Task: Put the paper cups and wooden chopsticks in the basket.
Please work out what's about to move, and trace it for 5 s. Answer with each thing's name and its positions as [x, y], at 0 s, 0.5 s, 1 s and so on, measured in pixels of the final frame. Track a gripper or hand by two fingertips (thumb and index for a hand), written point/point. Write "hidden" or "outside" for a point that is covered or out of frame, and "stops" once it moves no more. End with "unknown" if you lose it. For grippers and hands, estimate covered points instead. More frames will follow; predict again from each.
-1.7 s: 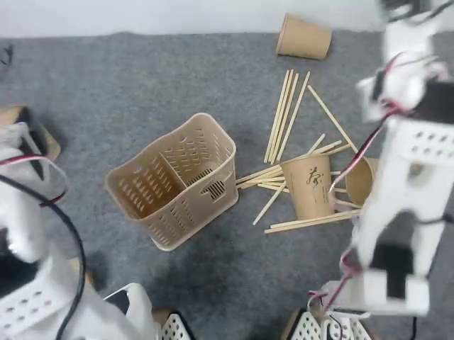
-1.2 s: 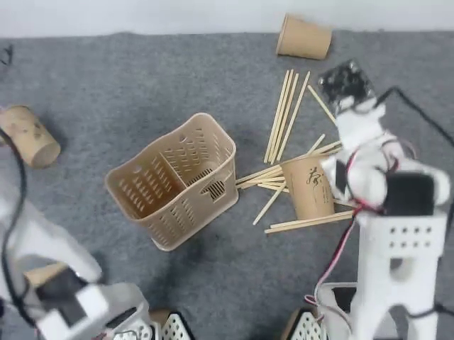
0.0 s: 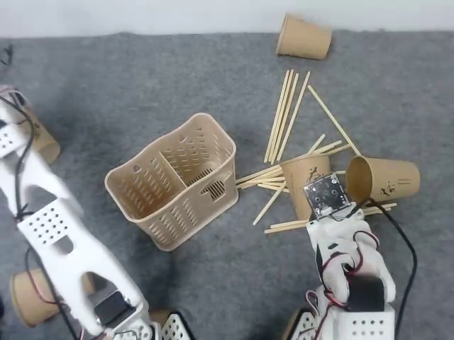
brown paper cup: [30, 137] [34, 140] [37, 162] [34, 179] [27, 182] [20, 186] [18, 188] [18, 187] [17, 195] [18, 207] [22, 213]
left gripper: [4, 117]/[18, 117] [12, 124]/[30, 123] [21, 147]/[40, 142] [20, 163]/[38, 156] [12, 169]/[27, 162] [5, 175]/[17, 168] [1, 177]/[12, 170] [1, 171]/[11, 165] [2, 177]/[14, 173] [1, 193]/[13, 188] [2, 199]/[12, 192]

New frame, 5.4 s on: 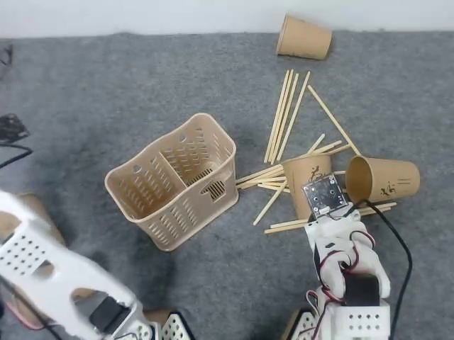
brown paper cup: [30, 227] [34, 234] [39, 250] [41, 261] [35, 263] [33, 263] [33, 263] [34, 256] [48, 219] [81, 150] [128, 123]
brown paper cup: [52, 294] [53, 297] [57, 309] [60, 318] stops
left gripper: [3, 216]/[16, 207] [6, 227]/[18, 216] [13, 242]/[27, 243] [19, 249]/[34, 256] [18, 244]/[35, 251] [16, 241]/[30, 254] [18, 242]/[25, 255] [23, 240]/[26, 243] [35, 204]/[38, 207] [62, 132]/[65, 135] [99, 110]/[102, 113]

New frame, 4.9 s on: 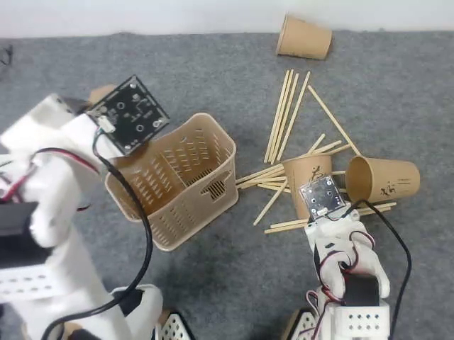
brown paper cup: [117, 125] [172, 115] [185, 137] [198, 159] [201, 154] [200, 143] [206, 142] [199, 151] [196, 153] stops
left gripper: [89, 110]/[92, 113] [137, 113]/[140, 116] [157, 130]/[160, 134] [176, 147]/[180, 151] [185, 141]/[188, 145] [190, 129]/[194, 133] [200, 123]/[204, 127] [193, 119]/[204, 126] [72, 123]/[105, 128] outside outside
right gripper: [326, 212]/[329, 210] [325, 210]/[328, 209] [284, 183]/[288, 181] [244, 156]/[247, 153] [233, 140]/[237, 136] [231, 126]/[234, 123] [240, 121]/[243, 118] [246, 123]/[249, 120] [241, 127]/[245, 123] [242, 135]/[246, 132] [245, 145]/[249, 141]

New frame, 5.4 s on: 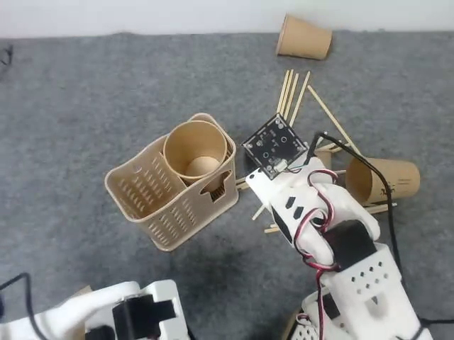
brown paper cup: [71, 317] [89, 295] [106, 273] [123, 261] [122, 261] [120, 262] [105, 247] [89, 210] [148, 175] [207, 140] [216, 124]
left gripper: outside outside [70, 268]/[78, 269] [91, 237]/[106, 232] [92, 243]/[108, 240] [94, 252]/[105, 254] [83, 241]/[87, 242] [68, 200]/[71, 202] [123, 155]/[127, 157] [179, 110]/[182, 113] [184, 96]/[189, 98]
right gripper: [248, 152]/[251, 149] [247, 153]/[251, 149] [247, 154]/[250, 150] [242, 157]/[245, 153] [242, 157]/[245, 153] [242, 157]/[245, 153] [243, 158]/[247, 155] [252, 159]/[256, 155] [284, 146]/[290, 138] [315, 132]/[323, 120] [226, 115]/[230, 111]

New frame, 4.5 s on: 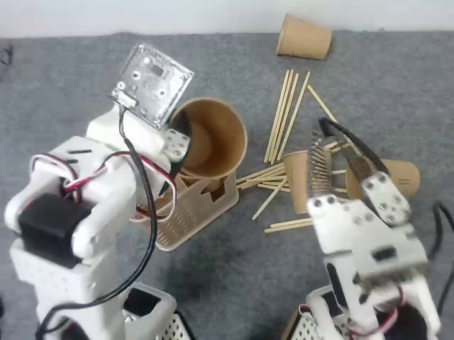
brown paper cup: [207, 140] [216, 124] [209, 133] [202, 143] [196, 149] stops
left gripper: [179, 110]/[182, 113] [184, 96]/[189, 98] [178, 122]/[183, 125] [155, 113]/[183, 124] [64, 104]/[113, 106] [55, 138]/[88, 133] [64, 175]/[88, 170] [70, 209]/[88, 205] [72, 211]/[91, 207] [76, 210]/[96, 206] [81, 210]/[101, 204]
right gripper: [315, 132]/[323, 120] [226, 115]/[230, 111] [223, 113]/[228, 109] [213, 116]/[217, 112] [209, 127]/[213, 124] [244, 100]/[249, 96] [290, 69]/[295, 66] [336, 39]/[342, 37] [315, 53]/[321, 51] [312, 58]/[318, 56] [316, 60]/[321, 58]
hand on the right: outside outside outside outside outside outside outside [354, 282]/[372, 269] [329, 255]/[344, 243] [334, 276]/[350, 260] [351, 316]/[369, 294]

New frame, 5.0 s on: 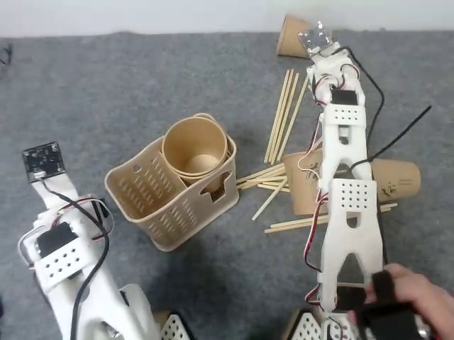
brown paper cup with black print: [310, 182] [310, 182] [310, 182] [310, 182] [310, 182] [316, 176] [323, 168] [317, 97] [255, 116] [214, 129] [209, 132]
left gripper: [81, 210]/[101, 204] [81, 209]/[101, 203] [85, 208]/[106, 202] [88, 207]/[109, 200] [90, 207]/[111, 202] [87, 207]/[108, 201] [82, 207]/[103, 200] stops
right gripper: [316, 60]/[321, 58] [348, 51]/[353, 50] [333, 73]/[341, 68] [320, 117]/[328, 108] [316, 159]/[320, 146] [318, 165]/[321, 155] [321, 166]/[323, 161] [316, 122]/[318, 117] [257, 139]/[259, 134] [219, 147]/[221, 141] [223, 148]/[229, 124]

